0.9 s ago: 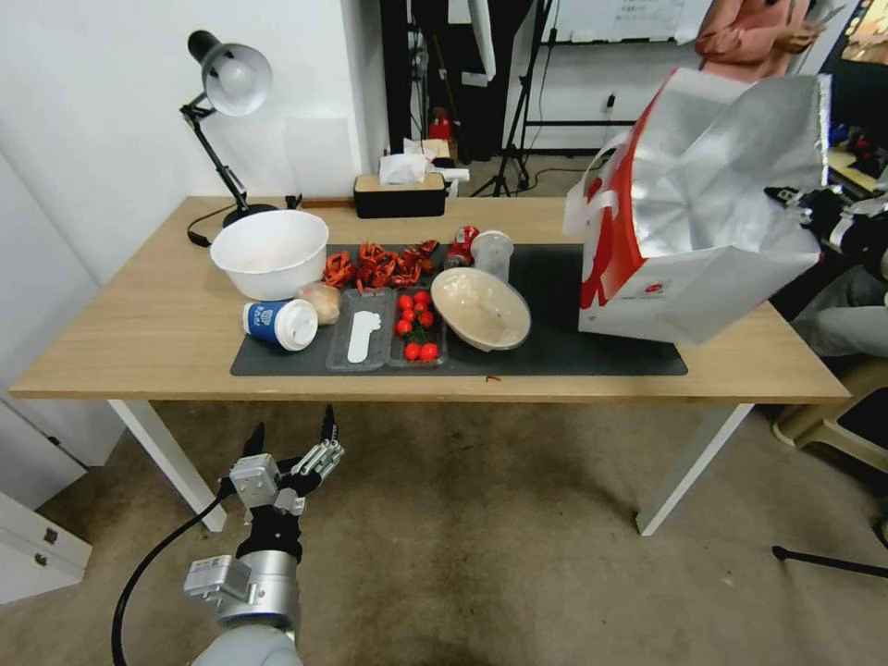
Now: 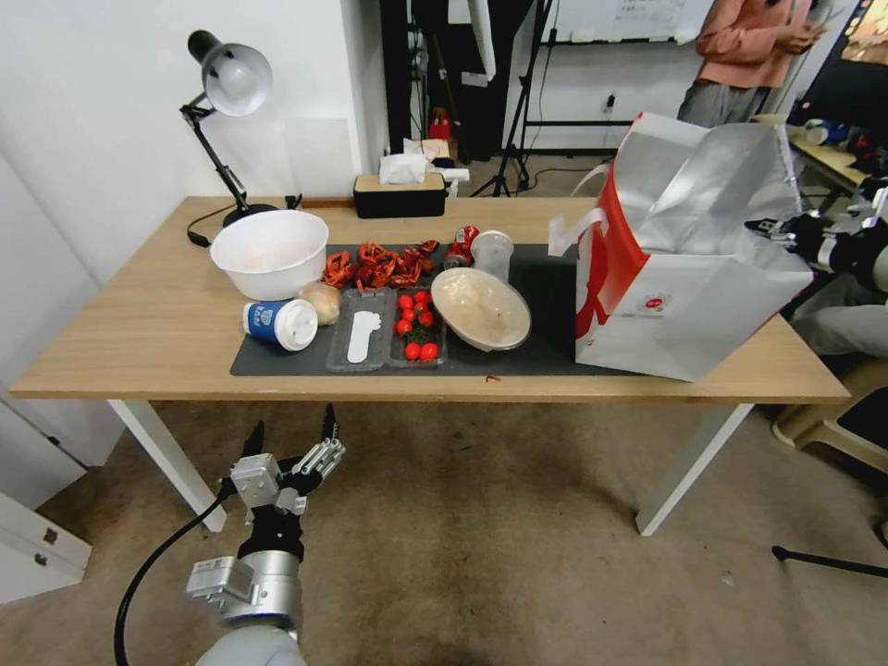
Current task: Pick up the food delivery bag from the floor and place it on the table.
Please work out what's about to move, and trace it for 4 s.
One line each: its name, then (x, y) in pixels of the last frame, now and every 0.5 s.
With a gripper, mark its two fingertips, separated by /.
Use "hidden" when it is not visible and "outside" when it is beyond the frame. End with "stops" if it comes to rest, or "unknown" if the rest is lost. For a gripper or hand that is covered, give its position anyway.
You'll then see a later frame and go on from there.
robot's left gripper: (265, 422)/(331, 405) (265, 423)/(331, 405) (263, 422)/(329, 403) (259, 420)/(326, 401) (262, 411)/(330, 395) (281, 410)/(350, 403) (286, 421)/(353, 418) (274, 426)/(342, 420) (269, 429)/(337, 422)
robot's right gripper: (751, 225)/(751, 225) (757, 225)/(741, 213) (784, 228)/(736, 200) (782, 162)/(715, 157) (707, 199)/(641, 213) (719, 352)/(646, 363) (717, 412)/(647, 411) (701, 418)/(633, 418) (691, 421)/(624, 422)

